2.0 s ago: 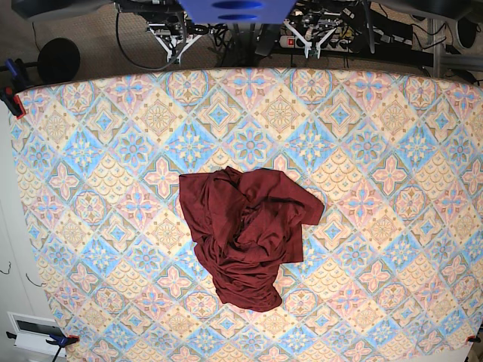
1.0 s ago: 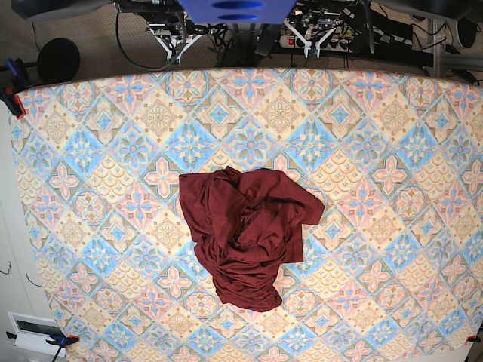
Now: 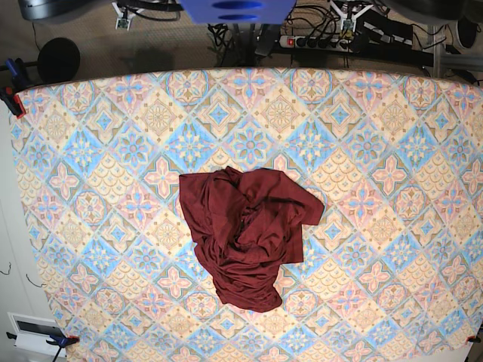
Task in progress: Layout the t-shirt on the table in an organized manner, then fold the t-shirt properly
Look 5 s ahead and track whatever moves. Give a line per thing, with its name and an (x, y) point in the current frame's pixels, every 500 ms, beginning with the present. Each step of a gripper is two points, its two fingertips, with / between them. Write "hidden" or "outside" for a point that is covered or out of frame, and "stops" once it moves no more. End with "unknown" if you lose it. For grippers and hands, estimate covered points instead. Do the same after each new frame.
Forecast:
maroon t-shirt: (246, 230) (246, 230) (246, 230) (246, 230) (246, 230) (246, 230) (246, 230) (245, 231) (242, 235) (239, 240) (216, 225)
robot's left gripper: (346, 7)/(346, 6) (352, 19)/(352, 19) (345, 43)/(345, 42) (347, 75)/(346, 75) (343, 105)/(342, 105) (346, 112)/(332, 109) (345, 110)/(330, 107) (345, 110)/(330, 107) (345, 110)/(330, 108) (345, 112)/(330, 109) (346, 122)/(331, 119)
robot's right gripper: (135, 1)/(135, 1) (90, 25)/(90, 25) (75, 53)/(75, 53) (119, 100)/(119, 100) (171, 153)/(166, 154) (237, 168)/(221, 179) (224, 176)/(207, 188) (242, 177)/(225, 189) (209, 202)/(208, 202) (186, 202)/(185, 202) (104, 189)/(103, 189)

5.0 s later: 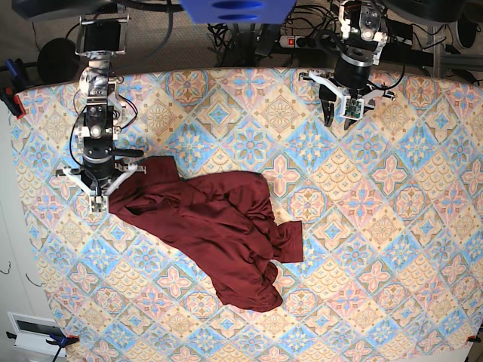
maroon t-shirt: (216, 225) (208, 222) (205, 220) (203, 219) (202, 219) (201, 209) (199, 195) stops
robot's left gripper: (346, 122)/(331, 119) (347, 134)/(331, 131) (346, 126)/(331, 124) (346, 123)/(331, 121) (343, 129)/(328, 127) (345, 130)/(330, 127) (369, 142)/(354, 141) stops
robot's right gripper: (104, 189)/(103, 189) (113, 153)/(105, 154) (181, 173)/(158, 180) (180, 181)/(160, 189) (184, 196)/(183, 196) (229, 125)/(228, 126) (212, 103)/(201, 111) (227, 98)/(216, 107) (250, 131)/(241, 147) (248, 110)/(237, 129) (245, 102)/(234, 121)

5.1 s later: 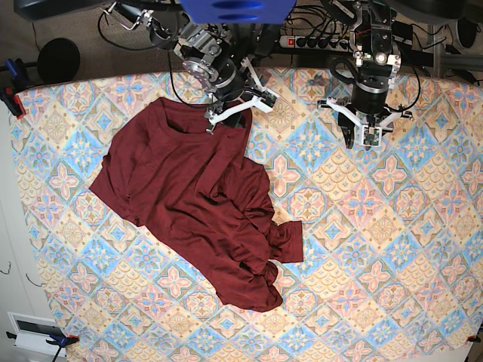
maroon t-shirt: (199, 195) (198, 196) (198, 201) (203, 213) (197, 228) (183, 244) (178, 244) stops
robot's left gripper: (367, 141)/(352, 140) (367, 141)/(352, 140) (367, 141)/(352, 140) (367, 141)/(352, 140) (365, 132)/(349, 131) (362, 129)/(347, 128) (359, 129)/(344, 128) (358, 132)/(343, 132) stops
robot's right gripper: (244, 102)/(232, 121) (228, 120)/(227, 121) (223, 142)/(223, 143) (195, 206)/(194, 206) (144, 271)/(143, 271) (72, 291)/(66, 290) (73, 243)/(51, 244) (112, 198)/(91, 207) (152, 156)/(133, 170) (170, 148)/(152, 163) (175, 156)/(168, 162)

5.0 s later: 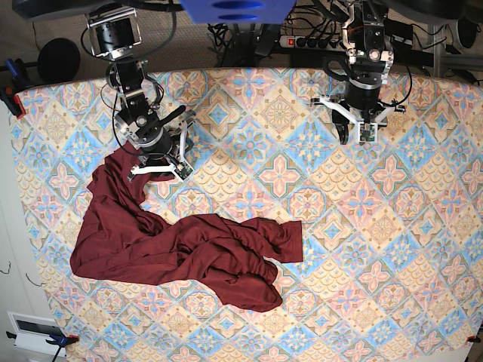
maroon t-shirt: (176, 244) (176, 244) (176, 243) (175, 238) (181, 226) (188, 218) (190, 212) (192, 206) stops
robot's left gripper: (359, 135)/(344, 135) (363, 136)/(348, 135) (363, 136)/(348, 135) (363, 136)/(348, 135) (376, 136)/(361, 136) (378, 138)/(363, 138) (399, 143)/(384, 144) (401, 160)/(385, 160) (374, 195)/(354, 195) (339, 216)/(319, 217) (317, 224)/(298, 226)
robot's right gripper: (175, 156)/(168, 162) (154, 160)/(147, 165) (155, 155)/(151, 157) (194, 139)/(193, 139) (255, 108)/(254, 109) (300, 105)/(300, 107) (325, 91)/(326, 93) (321, 102)/(320, 121) (282, 149)/(275, 167) (252, 154)/(244, 171) (253, 149)/(245, 166)

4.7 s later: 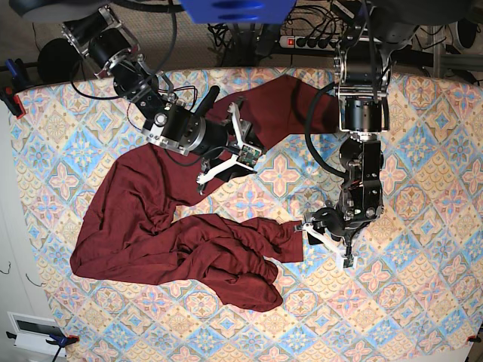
maroon t-shirt: (194, 203) (194, 203) (194, 203) (194, 203) (196, 202) (207, 197) (225, 190) (243, 190) (251, 194) (249, 195) (245, 193)
robot's left gripper: (331, 229)/(312, 232) (300, 225)/(281, 225) (308, 224)/(289, 225) (306, 225)/(288, 228) (298, 221)/(297, 221) (376, 186)/(374, 186) (426, 135)/(425, 135) outside outside (465, 263)/(463, 263) (460, 251)/(451, 257)
robot's right gripper: (254, 149)/(245, 166) (253, 149)/(245, 166) (253, 150)/(245, 166) (253, 150)/(245, 166) (253, 150)/(245, 166) (253, 151)/(245, 168) (245, 160)/(236, 176) (246, 159)/(236, 175) (247, 157)/(238, 173) stops

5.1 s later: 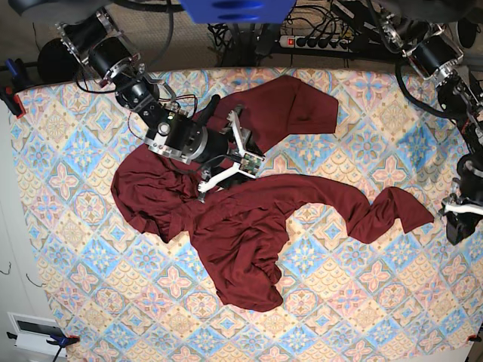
maroon t-shirt: (244, 192) (244, 192) (244, 192) (244, 192) (246, 189) (222, 195) (204, 200) stops
robot's left gripper: (458, 234)/(448, 239) (422, 151)/(414, 155) (416, 145)/(408, 149) (416, 146)/(408, 150) (407, 152)/(399, 156) (400, 148)/(392, 152) stops
robot's right gripper: (252, 155)/(244, 172) (269, 166)/(263, 183) (275, 161)/(270, 177) (254, 174)/(249, 188) (216, 228)/(215, 229) (117, 305)/(116, 306) (107, 250)/(91, 257) (203, 217)/(193, 233) (231, 191)/(221, 207) (234, 198)/(223, 213) (236, 193)/(231, 201)

